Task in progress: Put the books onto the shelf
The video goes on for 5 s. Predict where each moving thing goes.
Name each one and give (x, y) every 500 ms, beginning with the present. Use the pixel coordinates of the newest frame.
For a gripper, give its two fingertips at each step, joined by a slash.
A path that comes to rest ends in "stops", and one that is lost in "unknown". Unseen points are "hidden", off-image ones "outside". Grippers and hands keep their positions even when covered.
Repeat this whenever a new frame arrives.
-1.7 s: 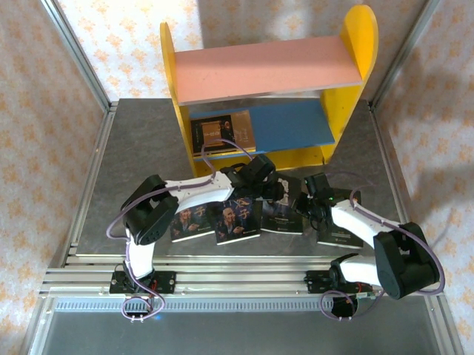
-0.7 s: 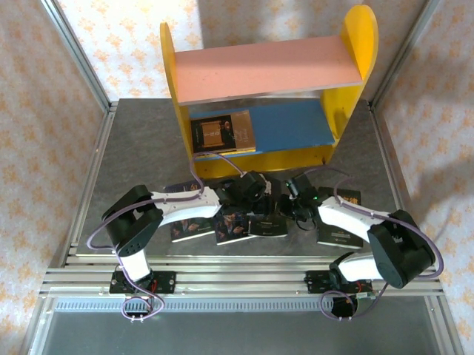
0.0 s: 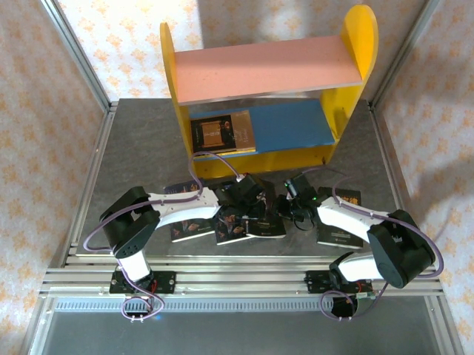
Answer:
black book with white title: (264, 206) (257, 190) (249, 174) (245, 159) (242, 146) (239, 137) (238, 137) (239, 136) (238, 133) (237, 129) (236, 128)
robot's left gripper: (251, 210)/(261, 211) (256, 205)/(259, 205) (250, 180)/(253, 181) (241, 150)/(244, 149) (246, 139)/(249, 138) (244, 139)/(247, 137) (243, 140)/(245, 138) (242, 139)/(244, 137) (238, 141)/(246, 136) (230, 141)/(240, 136) (215, 138)/(227, 133)
robot's right gripper: (274, 210)/(279, 211) (274, 206)/(283, 209) (280, 180)/(291, 185) (276, 167)/(285, 178) (268, 158)/(276, 171) (266, 153)/(270, 165) (262, 154)/(264, 161) (265, 155)/(266, 157) (272, 148)/(272, 149) (265, 136)/(266, 137) (263, 127)/(264, 127)

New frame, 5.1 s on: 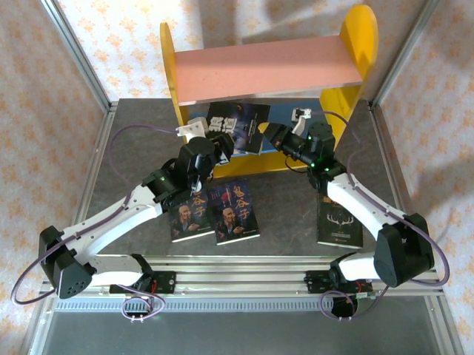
black book with white title: (236, 128) (231, 130) (226, 132) (224, 135) stops
robot's left gripper: (214, 140)/(226, 135) (207, 141)/(221, 137) (206, 142)/(220, 138) (206, 144)/(220, 140) (216, 151)/(231, 149) (219, 158)/(235, 156) (219, 158)/(234, 156) (217, 157)/(232, 155) stops
robot's right gripper: (262, 127)/(262, 127) (256, 128)/(257, 128) (252, 128)/(253, 129) (251, 129)/(255, 131) (255, 134)/(264, 137) (253, 139)/(260, 140) (252, 137)/(257, 138) (250, 132)/(255, 133) (248, 130)/(253, 131) (247, 131)/(255, 132) (248, 134)/(255, 135)

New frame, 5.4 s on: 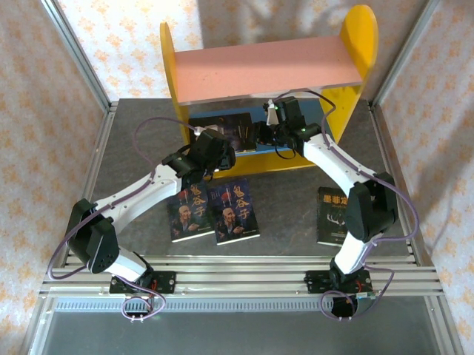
robot's left gripper: (214, 156)/(229, 154) (214, 155)/(229, 153) (213, 153)/(228, 151) (213, 153)/(227, 151) (213, 153)/(227, 151) (213, 151)/(228, 149) (213, 150)/(228, 148) (212, 149)/(227, 147) (198, 149)/(214, 147) (180, 162)/(198, 159) (183, 182)/(199, 179)
robot's right gripper: (248, 134)/(255, 135) (248, 133)/(255, 134) (247, 130)/(254, 132) (247, 130)/(253, 131) (247, 130)/(253, 131) (247, 131)/(253, 132) (246, 131)/(253, 132) (246, 130)/(253, 131) (254, 136)/(263, 137) (274, 170)/(284, 171) (259, 190)/(270, 191)

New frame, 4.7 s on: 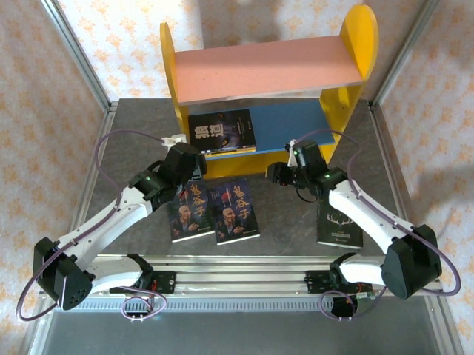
dark blue book with portrait: (233, 212) (233, 212) (233, 212) (236, 211) (246, 209) (249, 208) (243, 206) (242, 204) (240, 203) (234, 203) (221, 209)
robot's left gripper: (181, 162)/(199, 159) (186, 197)/(201, 194) (201, 208)/(215, 205) (209, 208)/(223, 206) (216, 208)/(230, 206) (220, 210)/(233, 208) (223, 211)/(236, 209) (224, 206)/(237, 204) (224, 202)/(237, 200) (218, 197)/(231, 196) (198, 208)/(212, 206)
robot's right gripper: (269, 172)/(280, 174) (249, 202)/(260, 202) (244, 209)/(252, 209) (259, 203)/(265, 204) (264, 201)/(275, 203) (257, 204)/(267, 205) (258, 204)/(262, 204) (258, 203)/(260, 203) (256, 202)/(258, 202) (246, 205)/(249, 206) (232, 209)/(235, 210)

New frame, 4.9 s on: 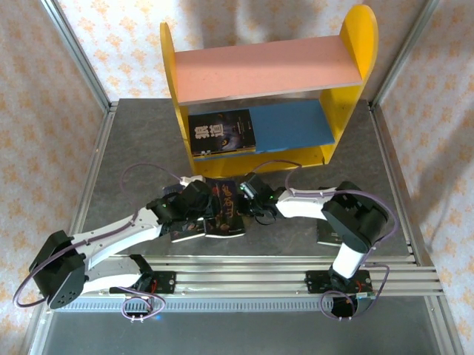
dark blue book with portrait: (223, 208) (214, 212) (213, 212) (210, 212) (213, 211) (216, 209) (218, 208) (231, 196) (243, 110) (238, 38) (244, 28)
robot's left gripper: (203, 206)/(217, 204) (188, 207)/(204, 204) (185, 213)/(201, 210) (190, 215)/(206, 212) (199, 208)/(211, 206) (199, 210)/(210, 208) (205, 207)/(207, 206) (220, 197)/(223, 198) (233, 107)/(235, 108) (227, 43)/(230, 43) (234, 29)/(237, 28)
robot's right gripper: (235, 208)/(238, 209) (227, 211)/(237, 211) (223, 209)/(234, 209) (226, 210)/(229, 210) (225, 209)/(230, 209) (225, 209)/(231, 210) (226, 208)/(234, 208) (262, 168)/(272, 170) (294, 134)/(304, 136) (290, 99)/(299, 102) (284, 72)/(293, 79)

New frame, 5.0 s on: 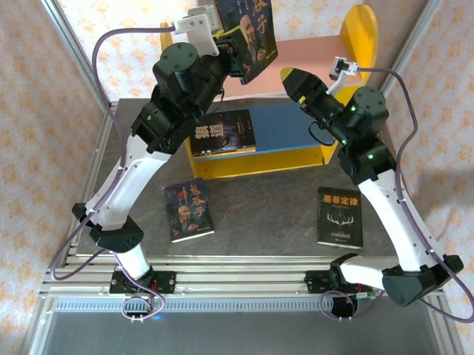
dark blue book with portrait: (244, 28) (253, 29) (249, 32) (244, 34) (241, 35) (244, 36) (242, 48) (237, 66) (235, 72) (234, 76) (234, 76)
robot's left gripper: (234, 29)/(237, 28) (245, 32)/(248, 31) (238, 43)/(241, 42) (236, 46)/(238, 45) (234, 43)/(236, 42) (232, 47)/(237, 44) (207, 60)/(223, 54) (180, 67)/(200, 63) (190, 67)/(213, 67) (201, 75)/(223, 76) (200, 72)/(222, 73)
robot's right gripper: (284, 71)/(293, 79) (267, 68)/(274, 78) (262, 66)/(265, 75) (260, 69)/(262, 77) (262, 68)/(263, 73) (265, 71)/(266, 73) (270, 75)/(271, 76) (258, 87)/(260, 88) (257, 91)/(258, 92) (253, 90)/(258, 93) (252, 88)/(259, 93)

